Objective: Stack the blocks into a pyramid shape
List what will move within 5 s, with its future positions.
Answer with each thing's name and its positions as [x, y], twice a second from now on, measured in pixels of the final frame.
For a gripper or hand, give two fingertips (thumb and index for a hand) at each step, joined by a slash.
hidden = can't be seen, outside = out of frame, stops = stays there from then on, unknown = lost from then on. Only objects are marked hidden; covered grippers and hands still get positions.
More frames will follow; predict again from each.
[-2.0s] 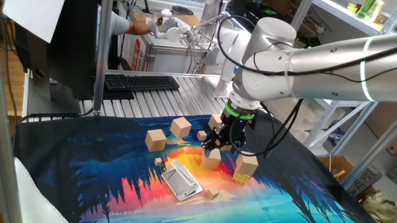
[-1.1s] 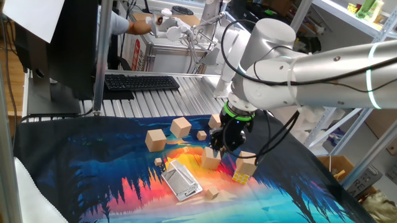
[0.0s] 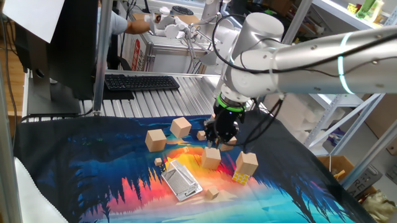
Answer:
human hand: [158, 17]/[161, 20] [158, 16]/[161, 19] [158, 16]/[161, 19] [159, 18]/[162, 21] [160, 21]/[164, 24] [161, 22]/[164, 25] [161, 24]/[165, 27] [162, 25]/[166, 28] [162, 25]/[165, 28] [161, 25]/[164, 28] [159, 18]/[162, 21]
gripper: [209, 147]/[215, 148] [207, 142]/[213, 142] [205, 137]/[212, 137] [204, 137]/[214, 138] [206, 142]/[215, 142] [207, 144]/[219, 145] [206, 147]/[221, 148] [203, 145]/[226, 148] [204, 147]/[223, 150] [203, 147]/[222, 150] [202, 146]/[226, 150]

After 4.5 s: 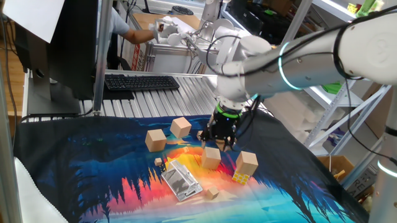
human hand: [161, 25]/[164, 28] [159, 18]/[162, 21] [159, 14]/[162, 17] [159, 15]/[163, 18] [159, 17]/[163, 20] [159, 19]/[163, 22] [159, 20]/[163, 24] [160, 20]/[164, 23] [160, 20]/[164, 23] [157, 19]/[161, 22] [157, 19]/[161, 22]
gripper: [203, 147]/[222, 150] [203, 146]/[225, 150] [201, 145]/[225, 149] [202, 145]/[226, 149] [202, 150]/[226, 154] [201, 153]/[224, 157] [201, 157]/[220, 160] [205, 157]/[219, 158] [206, 157]/[219, 157] [200, 156]/[213, 156] [201, 156]/[214, 156]

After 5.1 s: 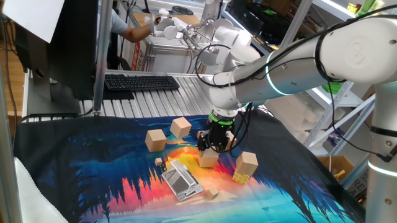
human hand: [157, 19]/[161, 22] [158, 19]/[161, 22] [159, 19]/[163, 22] [158, 19]/[162, 22] [158, 20]/[162, 23] [158, 20]/[161, 23] [155, 15]/[159, 18] [153, 11]/[156, 14] stops
gripper: [201, 156]/[214, 156] [203, 157]/[215, 156] [204, 157]/[216, 156] [204, 158]/[215, 156] [203, 158]/[215, 157] [201, 158]/[217, 156] [199, 151]/[218, 150] stops

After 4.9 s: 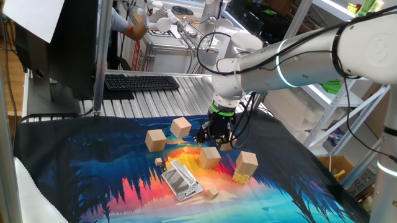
human hand: [150, 10]/[154, 13] [150, 10]/[154, 13] [150, 10]/[154, 13] [153, 9]/[157, 12] [158, 7]/[161, 10] [167, 7]/[171, 10] [175, 8]/[178, 11] [176, 7]/[179, 10] [169, 5]/[173, 8] [163, 5]/[167, 8] [160, 5]/[163, 8]
gripper: [199, 149]/[219, 149] [200, 150]/[217, 150] [201, 149]/[216, 151] [201, 149]/[216, 152] [202, 149]/[216, 152] [202, 149]/[216, 152] [201, 148]/[215, 151] [201, 148]/[215, 152] [192, 144]/[206, 148] [177, 144]/[191, 147] [167, 145]/[182, 149]

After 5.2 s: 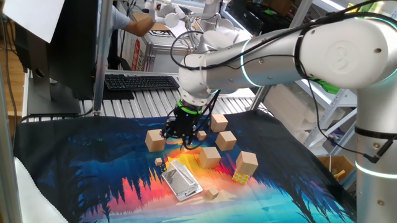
human hand: [158, 6]/[162, 9] [159, 5]/[163, 8] [164, 3]/[167, 6] [169, 5]/[173, 8] [170, 6]/[174, 9] [167, 4]/[171, 7] [164, 2]/[168, 4] [164, 3]/[168, 6] [167, 8]/[171, 12] [169, 12]/[172, 15] [169, 12]/[172, 15]
gripper: [165, 145]/[179, 150] [165, 146]/[180, 150] [165, 146]/[180, 150] [165, 146]/[180, 150] [165, 146]/[180, 149] [160, 139]/[174, 142] [153, 132]/[167, 135] [151, 132]/[166, 134] stops

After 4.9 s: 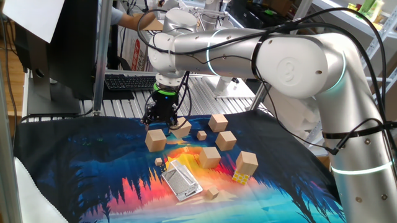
human hand: [169, 12]/[172, 15] [169, 12]/[172, 15] [169, 11]/[172, 14] [167, 7]/[171, 11] [169, 9]/[172, 12] [169, 9]/[172, 12] [167, 7]/[170, 10] [164, 5]/[168, 8] [160, 3]/[164, 6] stops

